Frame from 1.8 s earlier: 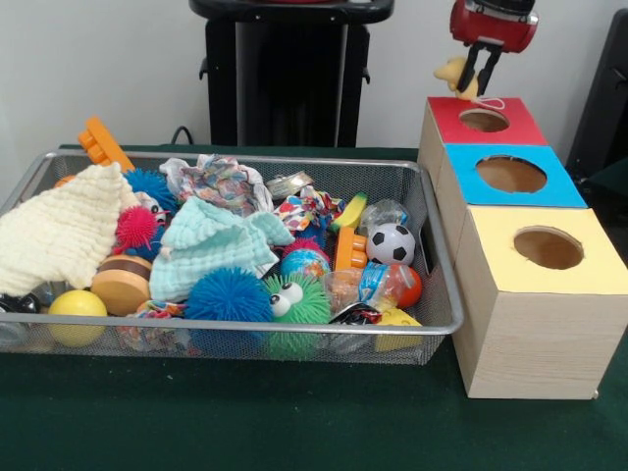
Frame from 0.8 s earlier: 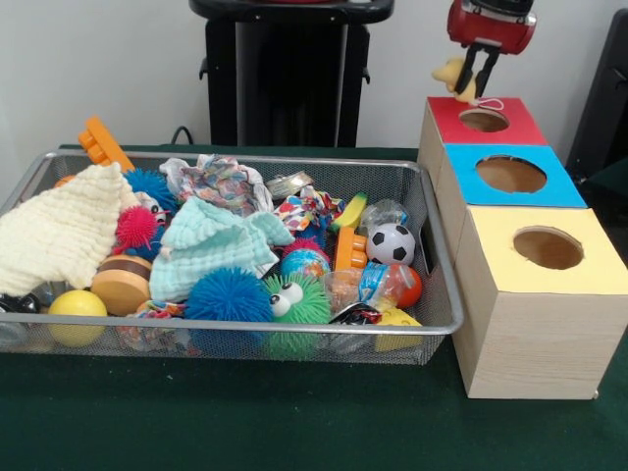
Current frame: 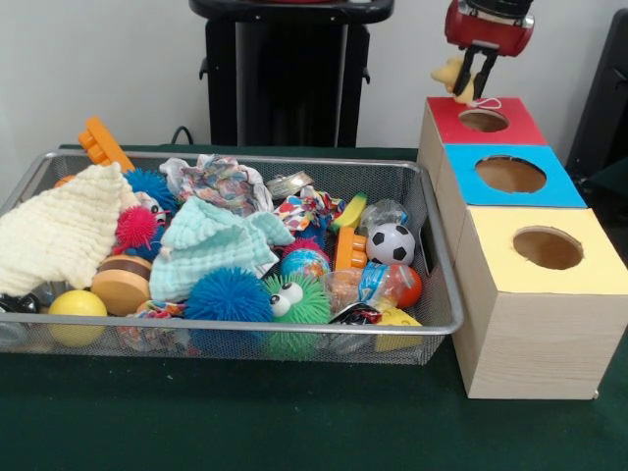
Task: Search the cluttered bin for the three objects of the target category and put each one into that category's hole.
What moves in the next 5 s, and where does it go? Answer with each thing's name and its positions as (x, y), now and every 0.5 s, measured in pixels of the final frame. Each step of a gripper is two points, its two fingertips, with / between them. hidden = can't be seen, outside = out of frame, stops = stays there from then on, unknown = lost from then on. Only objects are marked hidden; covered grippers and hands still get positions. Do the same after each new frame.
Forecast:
yellow toy mouse: (455, 80) (455, 80) (469, 78) (487, 72) (500, 65) (492, 66) (484, 71) (481, 80) (479, 94) (477, 102) (474, 107)
gripper: (462, 95)/(460, 95) (461, 95)/(460, 95) (472, 94)/(470, 94) (493, 86)/(491, 85) (509, 77)/(508, 77) (502, 80)/(501, 80) (490, 85)/(488, 85) (488, 94)/(487, 94) (485, 108)/(484, 108) (483, 115)/(482, 115) (482, 120)/(481, 120)

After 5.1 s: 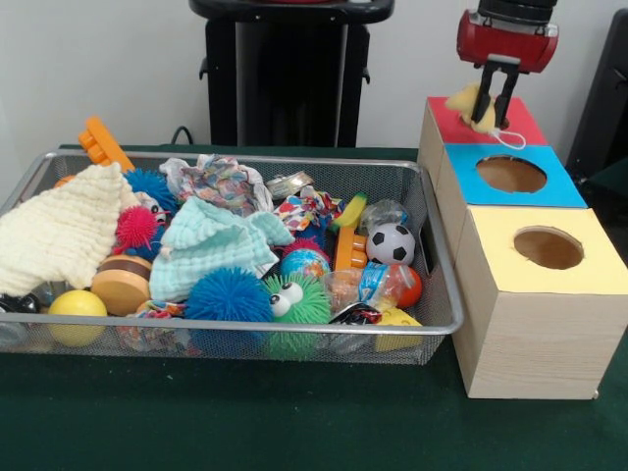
yellow toy mouse: (474, 108) (477, 108) (490, 104) (490, 98) (480, 89) (479, 85) (490, 82) stops
gripper: (482, 121)/(480, 121) (485, 121)/(484, 121) (498, 118)/(497, 118) (500, 111)/(499, 111) (485, 101)/(483, 100) (486, 97)/(485, 97) (498, 94)/(497, 94) stops

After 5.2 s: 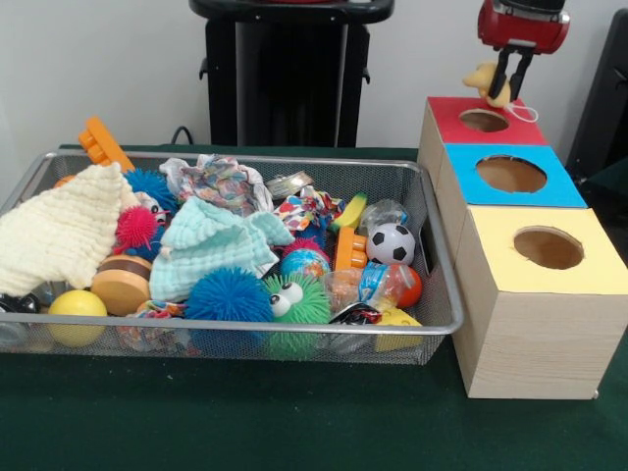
yellow toy mouse: (491, 84) (490, 87) (486, 92) (480, 106) (477, 114) stops
gripper: (498, 98)/(496, 97) (496, 102)/(495, 102) (493, 106)/(492, 106) (488, 122)/(487, 122) (483, 137)/(482, 137) (483, 137)/(482, 137) (483, 137)/(482, 137) (486, 138)/(478, 137) (493, 140)/(468, 136) stops

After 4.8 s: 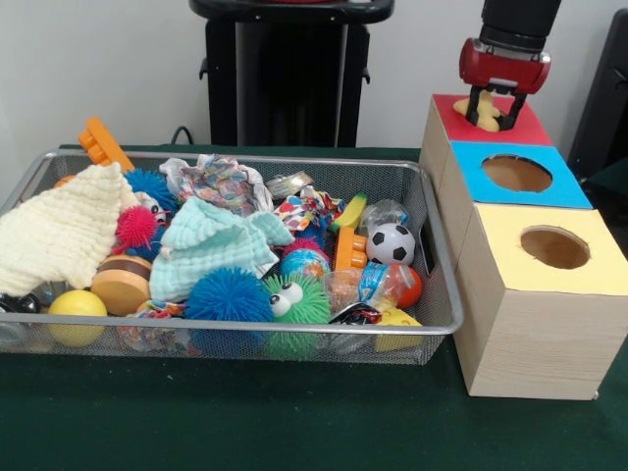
gripper: (493, 139)/(468, 135) (489, 137)/(473, 134) (487, 130)/(487, 130) (486, 131)/(486, 131) (491, 131)/(469, 127) (492, 126)/(467, 122) (484, 120)/(484, 120) (489, 116)/(489, 116) (495, 116)/(484, 115) (505, 118)/(474, 114) (502, 119)/(471, 115)

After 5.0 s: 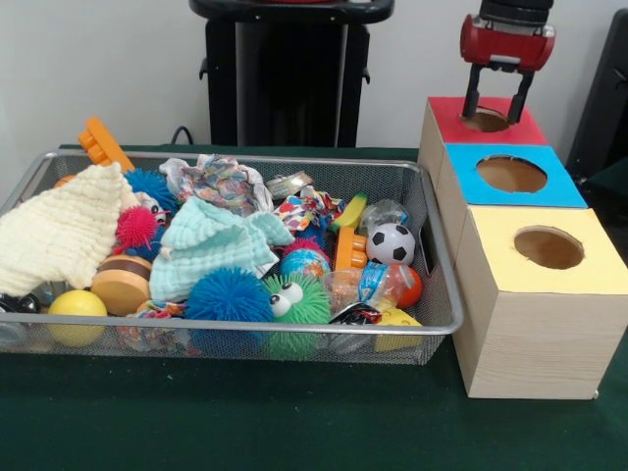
gripper: (503, 119)/(471, 115) (476, 123)/(442, 119) (432, 105)/(396, 100) (396, 96)/(357, 90) (292, 119)/(250, 111) (198, 144)/(158, 135) (139, 181)/(100, 170) (153, 201)/(112, 192) (172, 207)/(131, 200) (200, 227)/(160, 221) (246, 250)/(209, 248)

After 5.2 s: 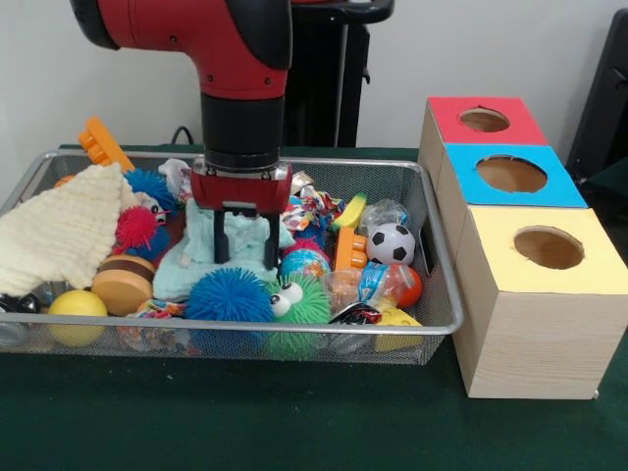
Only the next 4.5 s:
mint green cloth: (221, 250) (218, 254) (216, 256) (219, 254) (248, 238) (285, 222) (310, 212) (325, 191) (357, 167) (373, 156)
gripper: (259, 265)/(222, 263) (254, 282)/(219, 280) (238, 286)/(222, 285) (239, 284)/(223, 283) (255, 255)/(254, 254) (294, 221)/(293, 221) (312, 208)/(311, 208) (324, 185)/(324, 185) (361, 158)/(360, 158) (374, 147)/(374, 147)

